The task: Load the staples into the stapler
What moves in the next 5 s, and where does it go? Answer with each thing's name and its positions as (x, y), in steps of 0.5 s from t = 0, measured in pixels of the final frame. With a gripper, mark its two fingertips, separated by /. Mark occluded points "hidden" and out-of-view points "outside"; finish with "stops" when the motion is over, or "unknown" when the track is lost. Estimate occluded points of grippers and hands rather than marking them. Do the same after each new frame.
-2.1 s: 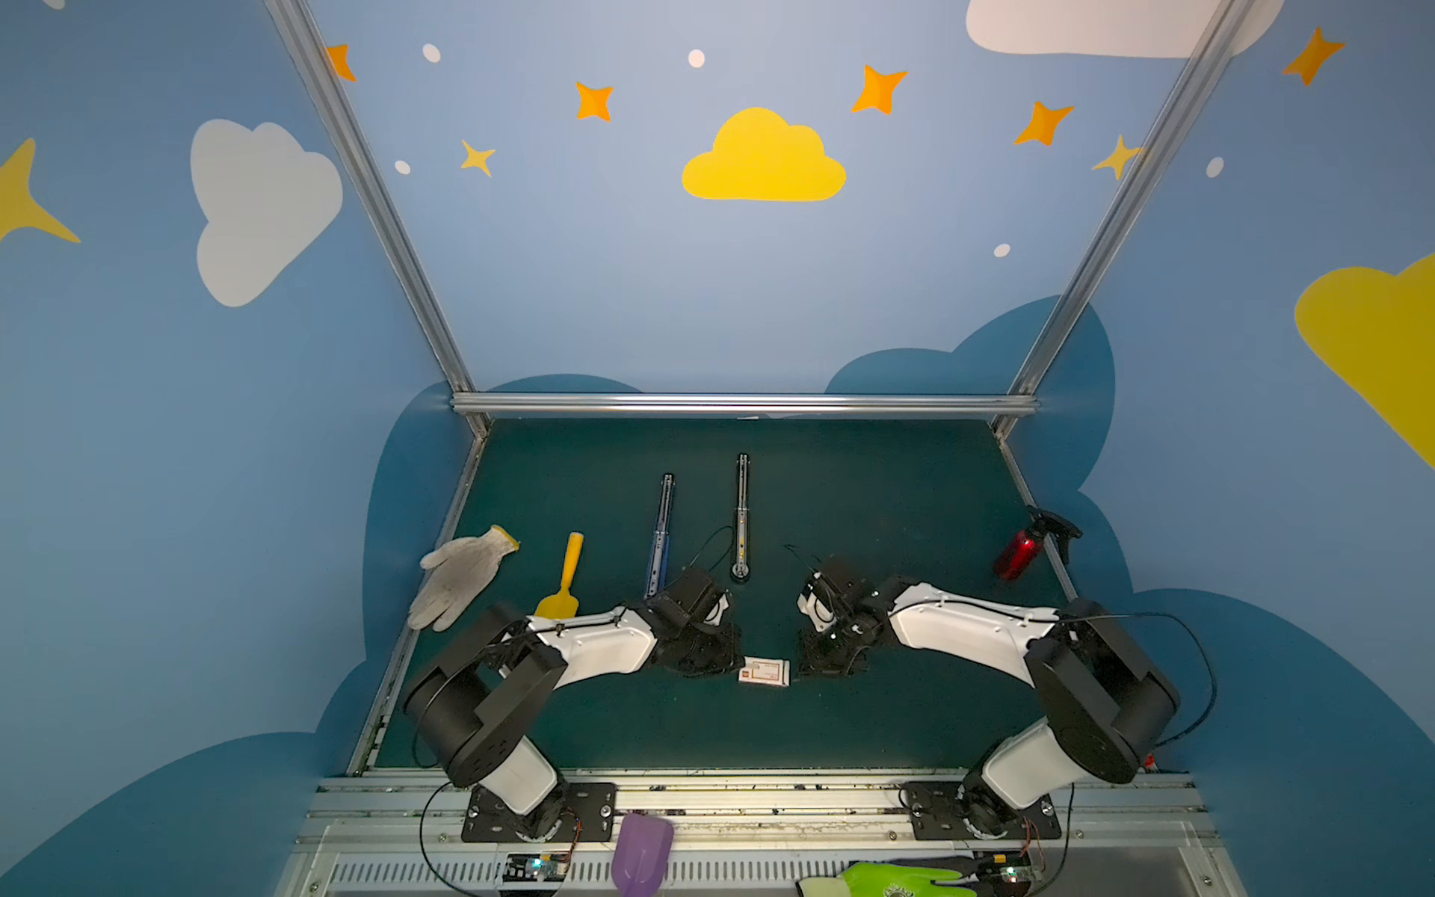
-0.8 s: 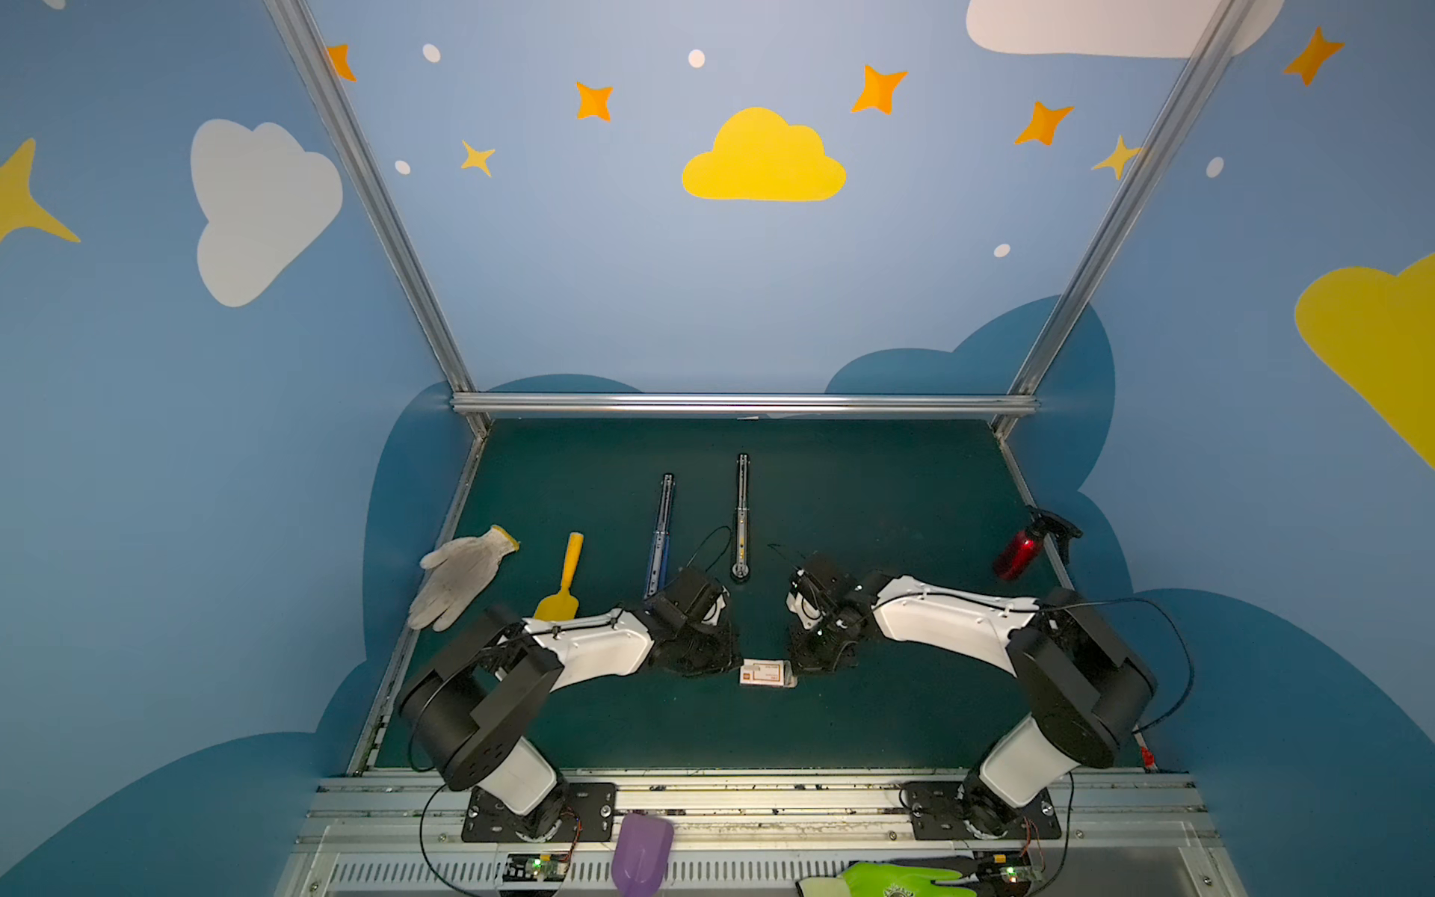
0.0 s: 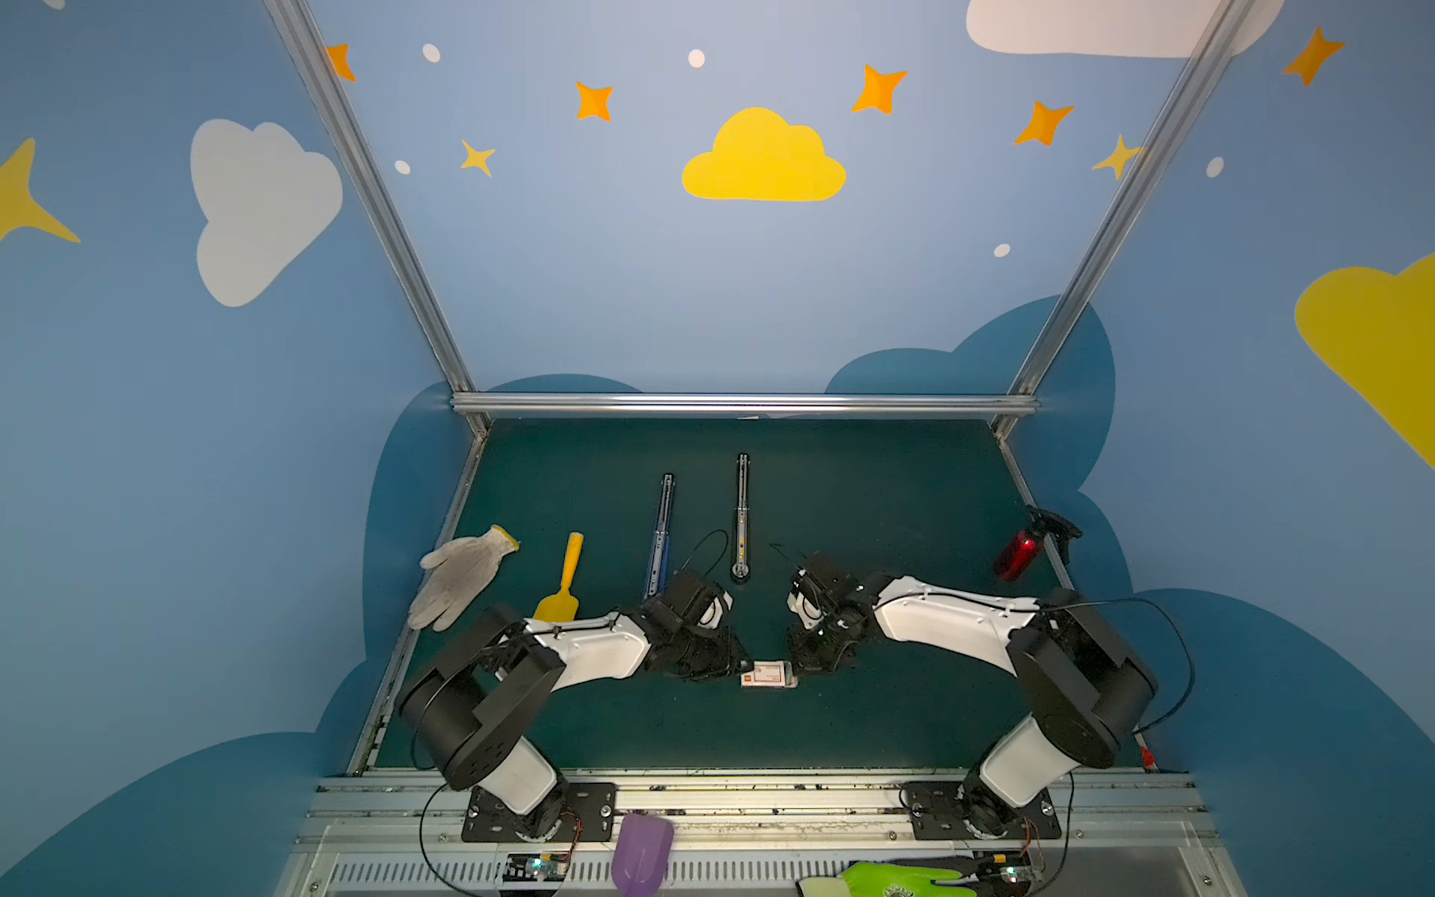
right gripper: (792, 664)/(796, 675) (798, 662)/(804, 672) (808, 659)/(814, 669) (817, 657)/(823, 666) (820, 654)/(827, 665) (824, 653)/(831, 663) (829, 651)/(836, 660) (825, 653)/(834, 662) (819, 657)/(828, 667) stops

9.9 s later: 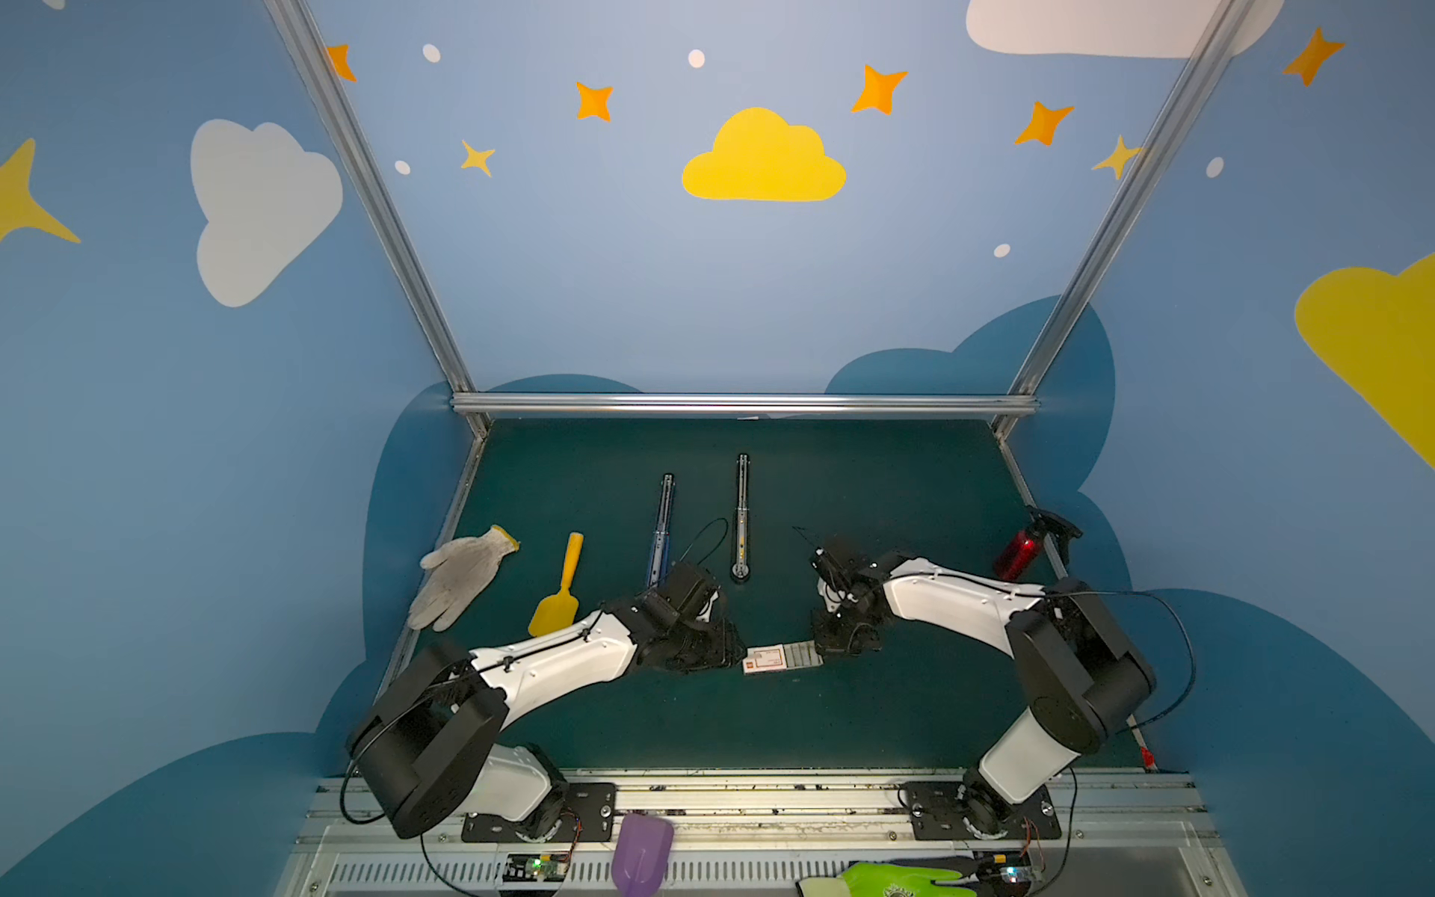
small white and red staple box: (783, 657) (745, 658) (724, 659) (724, 659) (722, 656) (722, 654) (729, 653) hidden hidden hidden hidden
left gripper: (747, 646)/(740, 659) (743, 640)/(736, 653) (740, 649)/(730, 660) (740, 671)/(731, 681) (727, 668)/(720, 677) (730, 660)/(722, 669) (751, 657)/(743, 668) (770, 667)/(761, 678) stops
right gripper: (816, 646)/(823, 655) (784, 642)/(791, 652) (769, 635)/(778, 644) (781, 636)/(790, 645) (774, 636)/(783, 645) (767, 643)/(776, 652) (775, 648)/(783, 657) stops

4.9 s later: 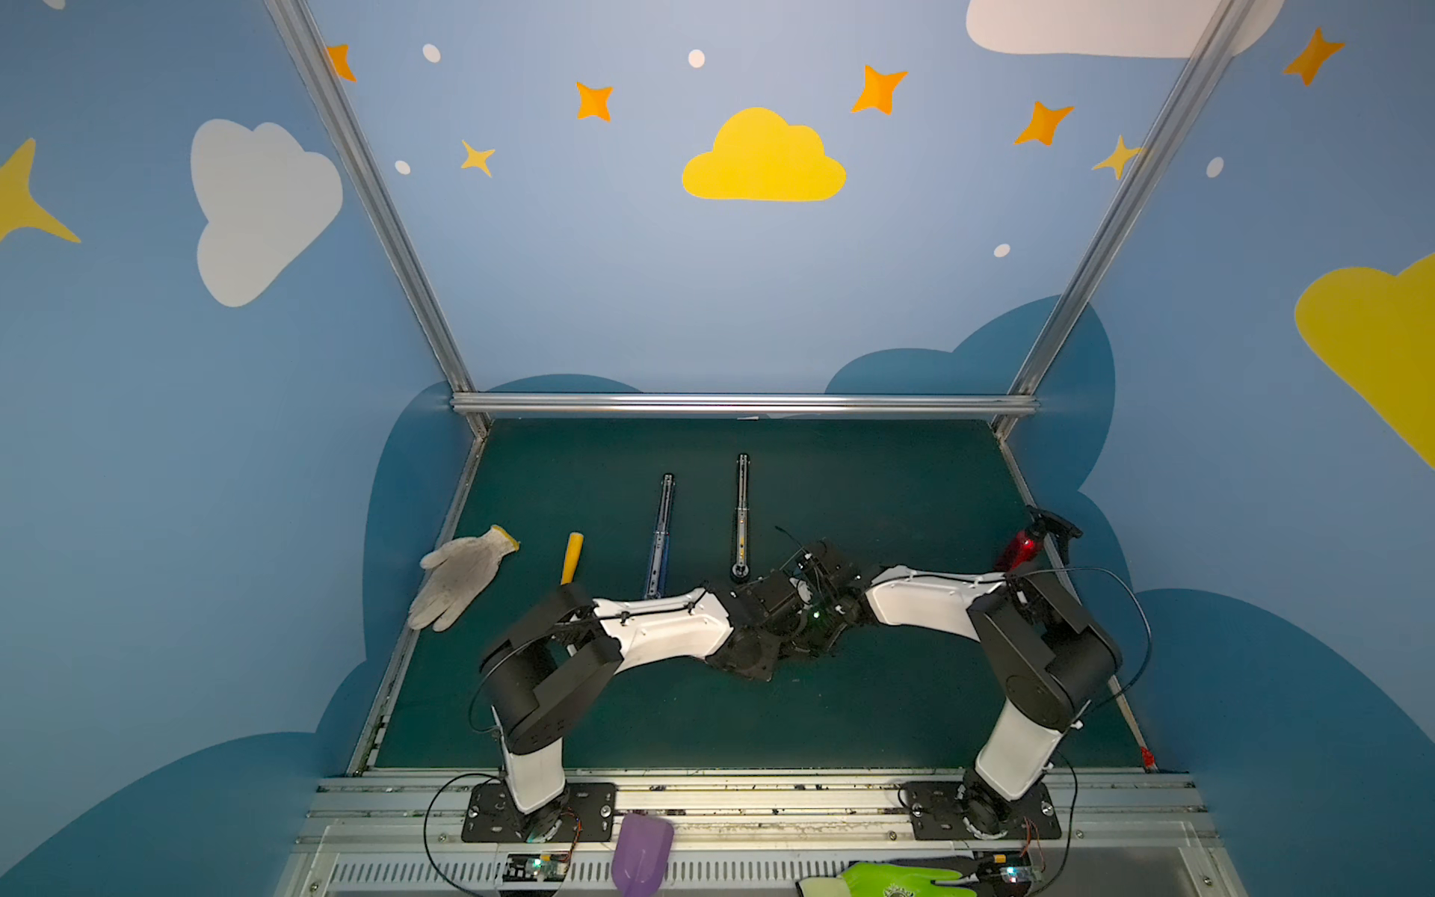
left gripper: (774, 668)/(765, 679) (776, 664)/(767, 675) (771, 657)/(762, 668) (773, 657)/(764, 668) (771, 657)/(762, 666) (767, 653)/(758, 663) stops

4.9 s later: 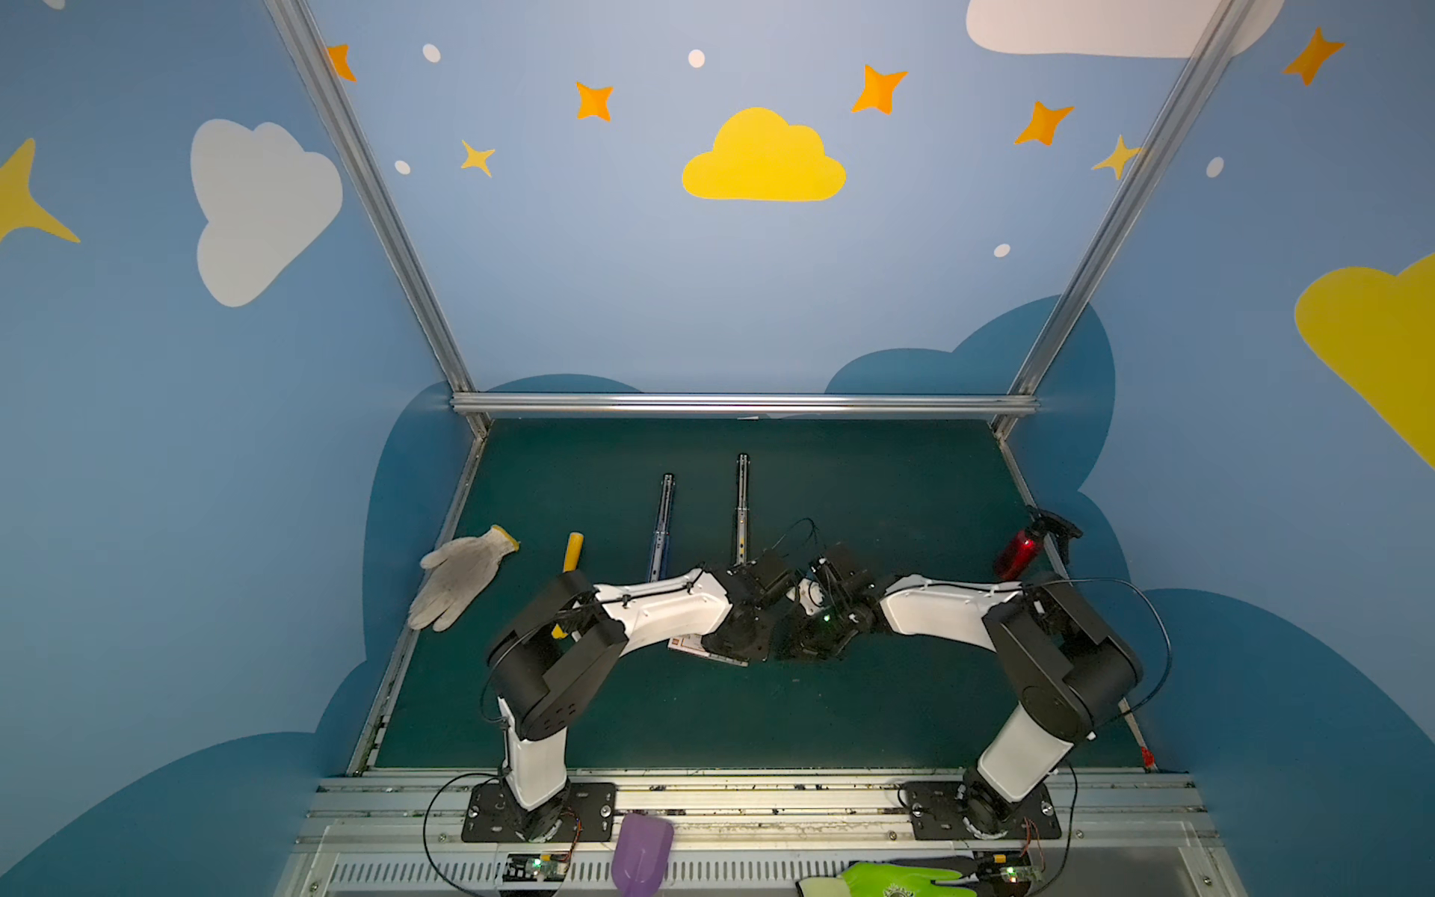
small white and red staple box: (709, 646) (709, 646) (709, 646) (709, 646) (709, 646) (709, 646) (709, 646) (709, 647) (709, 648) (717, 653) (744, 662)
left gripper: (765, 650)/(756, 659) (749, 626)/(738, 634) (737, 629)/(726, 636) (704, 655)/(695, 664) (647, 665)/(638, 676) (637, 672)/(628, 684) (635, 673)/(626, 684) (635, 673)/(626, 684) (633, 673)/(624, 684) (634, 668)/(626, 679) (643, 650)/(635, 662)
right gripper: (776, 650)/(783, 659) (789, 638)/(794, 645) (792, 631)/(799, 638) (778, 626)/(786, 634) (747, 636)/(755, 641) (740, 647)/(749, 652) (738, 653)/(747, 658) (738, 658)/(747, 663) (738, 661)/(747, 666) (745, 657)/(755, 661) (767, 637)/(778, 639)

